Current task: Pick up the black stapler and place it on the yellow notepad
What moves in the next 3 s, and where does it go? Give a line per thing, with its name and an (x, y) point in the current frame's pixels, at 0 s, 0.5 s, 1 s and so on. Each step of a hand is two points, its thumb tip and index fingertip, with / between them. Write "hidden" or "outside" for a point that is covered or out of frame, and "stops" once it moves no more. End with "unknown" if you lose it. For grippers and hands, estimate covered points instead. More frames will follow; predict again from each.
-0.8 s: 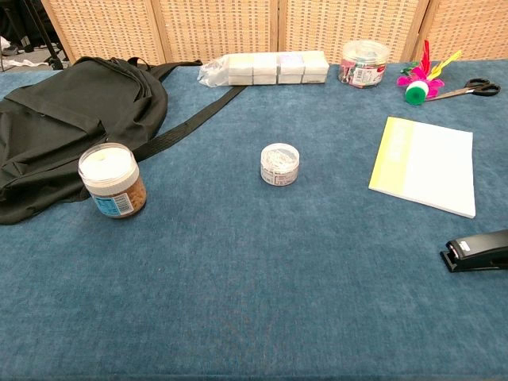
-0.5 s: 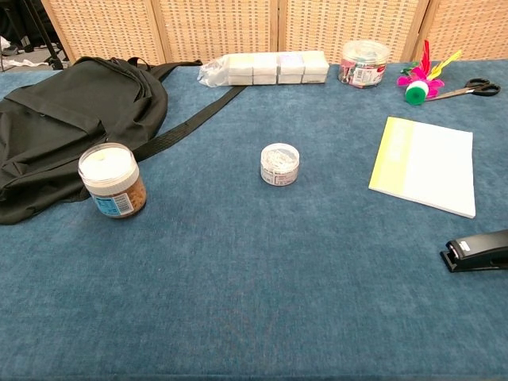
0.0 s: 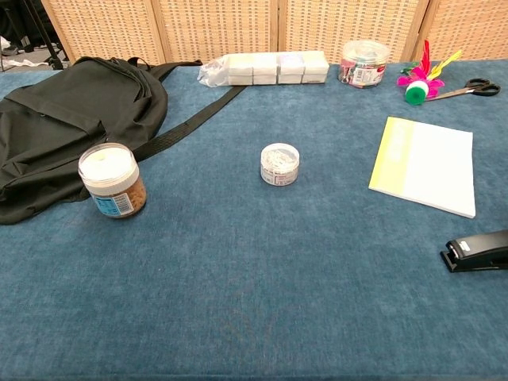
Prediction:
black stapler: (488, 251) (485, 241) (474, 212) (436, 126) (414, 133) (414, 148) (415, 153)
white and black robot hand: outside outside (490, 214)/(467, 192) (445, 130)/(428, 111) (419, 137)/(406, 119) (424, 148)/(406, 123) (441, 144)/(406, 81)

